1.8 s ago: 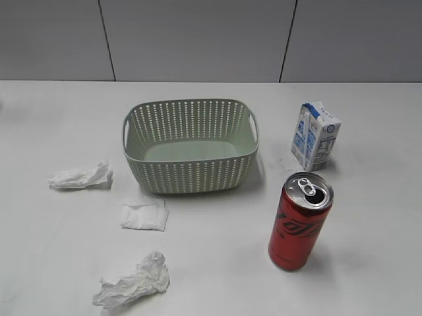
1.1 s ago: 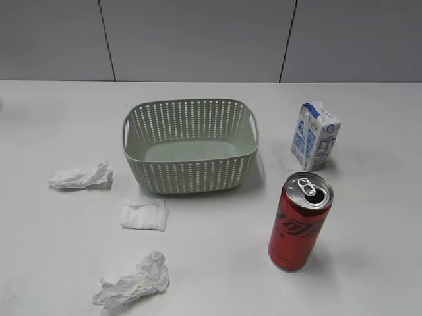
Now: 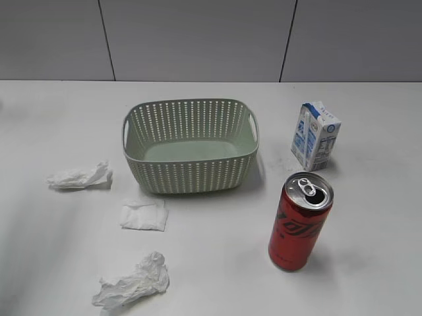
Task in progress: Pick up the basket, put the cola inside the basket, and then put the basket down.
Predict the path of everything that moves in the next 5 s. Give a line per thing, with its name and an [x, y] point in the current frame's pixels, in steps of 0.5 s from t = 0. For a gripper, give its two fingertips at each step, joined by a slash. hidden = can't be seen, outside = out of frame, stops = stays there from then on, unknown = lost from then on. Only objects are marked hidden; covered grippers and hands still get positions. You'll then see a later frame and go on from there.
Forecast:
green plastic basket: [191, 146] [191, 146] [191, 146] [191, 146] [191, 146] [186, 145] [169, 135] [156, 136] [157, 146] stops
robot's left gripper: outside [81, 59]/[116, 57] [110, 106]/[143, 108] [116, 147]/[147, 148] [130, 157]/[143, 156] [128, 151]/[128, 151] [108, 134]/[109, 134] [86, 147]/[86, 147] [99, 154]/[100, 154] stops
robot's right gripper: outside outside outside outside outside outside outside outside [409, 153]/outside [291, 197]/[341, 184] [284, 198]/[332, 185]

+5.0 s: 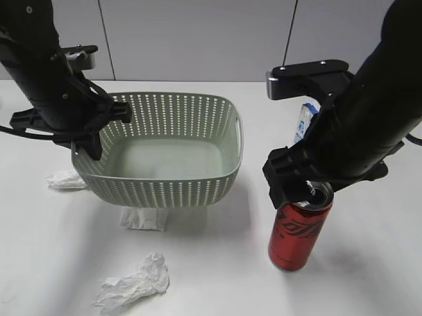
green plastic basket: [158, 149] [158, 149] [159, 150] [177, 155] [191, 162] [189, 166] [188, 168] [189, 170] [198, 160] [211, 147] [214, 153]
red cola can: [300, 221] [300, 223] [314, 175] [292, 94] [237, 122] [215, 146] [210, 152] [209, 154] [216, 143] [226, 132] [229, 140]
robot's left gripper: [100, 157]/[100, 157] [100, 157]/[100, 157] [101, 156]/[101, 156] [121, 165]/[121, 165] [132, 169]/[133, 169] [130, 170]/[130, 170] [129, 171]/[129, 171] [128, 177]/[128, 177] [137, 171]/[137, 171] [158, 152]/[158, 152] [155, 163]/[162, 162]
robot's right gripper: [284, 201]/[331, 188] [287, 211]/[324, 201] [306, 175]/[343, 160] [290, 32]/[331, 17] [225, 114]/[255, 98] [208, 136]/[237, 120] [196, 77]/[235, 59] [316, 42]/[354, 34] outside outside outside

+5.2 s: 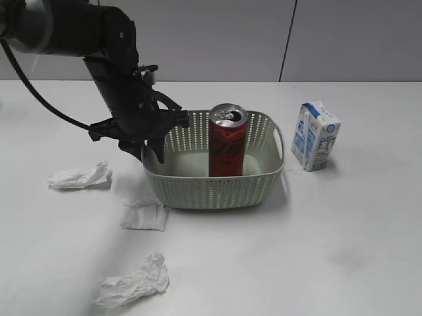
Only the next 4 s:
robot's left gripper: [151, 163]/[167, 161] [113, 125]/[154, 119] [12, 76]/[57, 73] outside outside outside outside stops

